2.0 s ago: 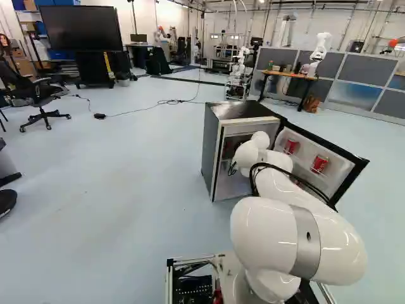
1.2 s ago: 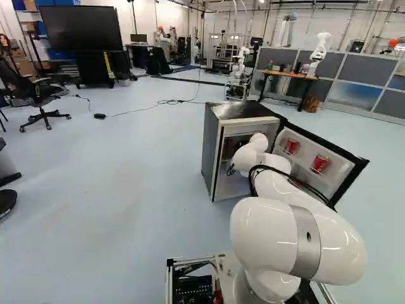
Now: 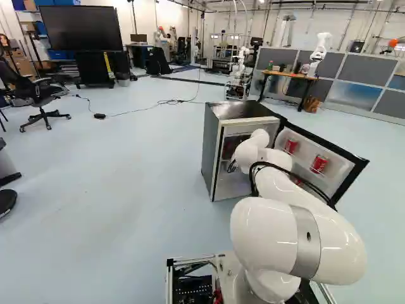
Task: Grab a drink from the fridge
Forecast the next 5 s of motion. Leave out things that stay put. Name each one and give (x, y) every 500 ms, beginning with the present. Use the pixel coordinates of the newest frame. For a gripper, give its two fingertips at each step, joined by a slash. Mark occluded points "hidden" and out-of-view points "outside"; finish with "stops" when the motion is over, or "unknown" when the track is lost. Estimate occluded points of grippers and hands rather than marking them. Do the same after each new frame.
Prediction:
robot gripper: (235, 148)/(244, 147) (237, 147)/(246, 146) (240, 146)/(249, 144) (242, 145)/(250, 144) (243, 145)/(252, 144) (246, 144)/(254, 143) (247, 143)/(257, 142) (249, 142)/(258, 141) (251, 141)/(261, 139) (252, 138)/(262, 136) (253, 134)/(264, 132)

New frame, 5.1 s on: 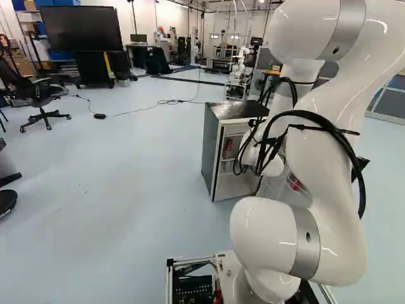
red soda can: hidden hidden hidden (251, 113) (248, 111) (242, 107) (238, 106) stops
robot gripper: (254, 133)/(264, 132) (255, 128)/(265, 127) (253, 122)/(263, 121) (249, 116)/(259, 115) (243, 111)/(254, 110) (238, 107)/(248, 107) (234, 106)/(243, 105) (231, 107)/(241, 107) (231, 108)/(243, 107) (231, 108)/(245, 107) (232, 108)/(247, 107)

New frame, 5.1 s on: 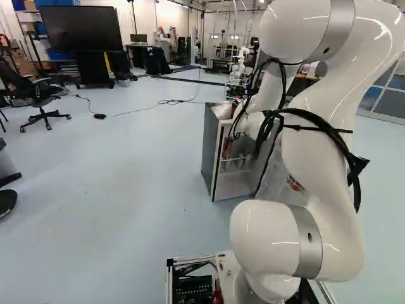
robot gripper: (232, 108)/(247, 107) (245, 105)/(261, 105) (256, 103)/(272, 103) (267, 102)/(283, 102) (278, 100)/(294, 100) (289, 99)/(305, 100) (300, 100)/(315, 101) (310, 101)/(325, 103) (319, 106)/(333, 109) (327, 111)/(341, 114) (332, 119)/(345, 123)

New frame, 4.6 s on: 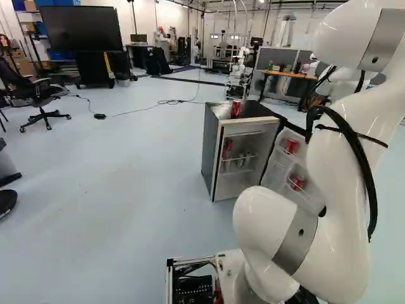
mini fridge door: (308, 173) (308, 173) (308, 173) (308, 173) (306, 173) (302, 174) (299, 175) (292, 175) (283, 175) (274, 175) (265, 175)
robot gripper: (329, 112)/(342, 115) (333, 121)/(345, 124) (336, 129)/(348, 134) (336, 139)/(348, 144) (333, 147)/(345, 152) (327, 152)/(339, 156) (322, 157)/(334, 160) (318, 157)/(330, 161) (316, 156)/(328, 160) (313, 155)/(325, 158) (313, 152)/(325, 156)

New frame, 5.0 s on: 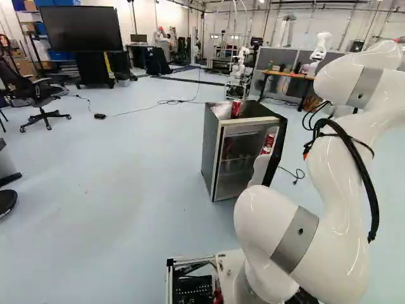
mini fridge door: (265, 175) (260, 175) (258, 175) (257, 175) (257, 175) (257, 175) (257, 175) (257, 175) (254, 174) (251, 172) (249, 168)
robot gripper: (313, 152)/(325, 156) (313, 149)/(325, 153) (312, 146)/(324, 149) (309, 142)/(322, 145) (305, 137)/(318, 139) (298, 132)/(312, 134) (290, 128)/(304, 130) (281, 125)/(295, 127) (270, 123)/(285, 124) (260, 120)/(274, 120) (250, 117)/(265, 117)

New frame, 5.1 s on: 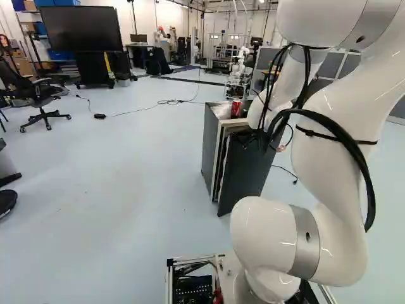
robot gripper: (248, 117)/(263, 117) (243, 115)/(258, 114) (237, 113)/(252, 112) (234, 111)/(249, 110) (231, 110)/(246, 109) (230, 109)/(245, 109) (229, 109)/(244, 108) stops

